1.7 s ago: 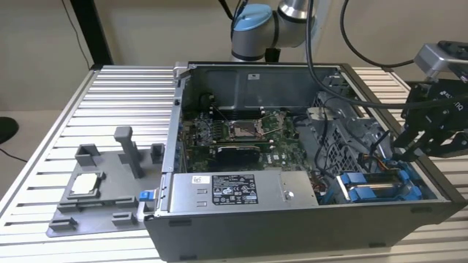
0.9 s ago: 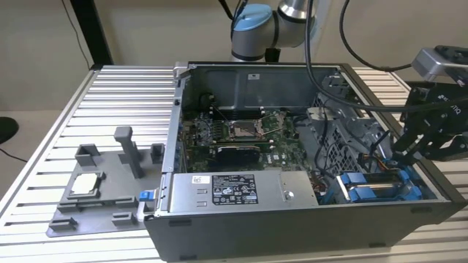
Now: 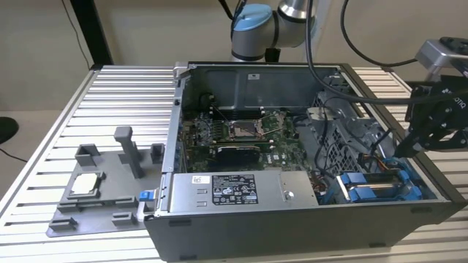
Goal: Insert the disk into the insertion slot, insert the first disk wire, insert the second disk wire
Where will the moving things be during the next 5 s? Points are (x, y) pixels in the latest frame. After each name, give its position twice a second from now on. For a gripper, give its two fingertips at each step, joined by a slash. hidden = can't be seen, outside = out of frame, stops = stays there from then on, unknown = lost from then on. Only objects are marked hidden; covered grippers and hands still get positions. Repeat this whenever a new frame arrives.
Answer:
black disk cable: (381, 143) (378, 144) (376, 144) (373, 145) (373, 147) (373, 149) (373, 149) stops
gripper: (403, 152)/(403, 152) (397, 151)/(397, 151) (389, 152)/(389, 152) (389, 154)/(389, 154) (391, 158)/(391, 158) (392, 162)/(392, 162) (392, 162)/(392, 162) (392, 162)/(392, 162) (390, 163)/(390, 163) stops

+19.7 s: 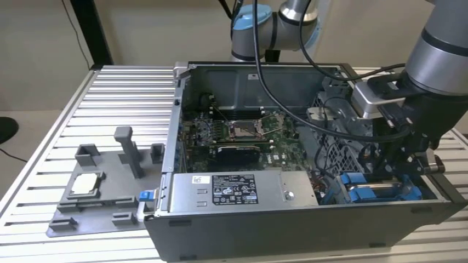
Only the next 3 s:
gripper: (380, 171)/(380, 171) (372, 151)/(395, 185) (374, 141)/(403, 184) (380, 132)/(412, 175) (383, 128)/(416, 172) stops

